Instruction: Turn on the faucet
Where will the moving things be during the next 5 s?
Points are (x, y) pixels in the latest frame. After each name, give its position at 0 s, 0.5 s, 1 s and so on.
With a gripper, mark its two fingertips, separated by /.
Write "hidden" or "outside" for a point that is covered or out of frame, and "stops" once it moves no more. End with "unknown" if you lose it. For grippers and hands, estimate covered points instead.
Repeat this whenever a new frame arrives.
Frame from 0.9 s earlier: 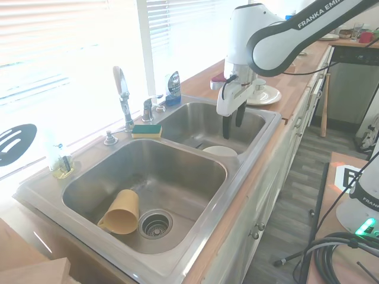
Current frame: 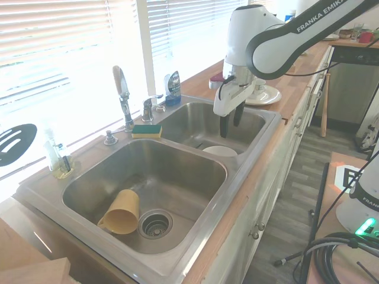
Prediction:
gripper: (236, 126)/(226, 137) (233, 128)/(225, 136) (219, 129)/(216, 131) (189, 123)/(189, 123) (168, 114)/(168, 114) (159, 109)/(159, 109) (151, 101)/(151, 101) (153, 99)/(153, 99) (176, 117)/(176, 117) (211, 121)/(211, 121) (237, 128)/(237, 128)

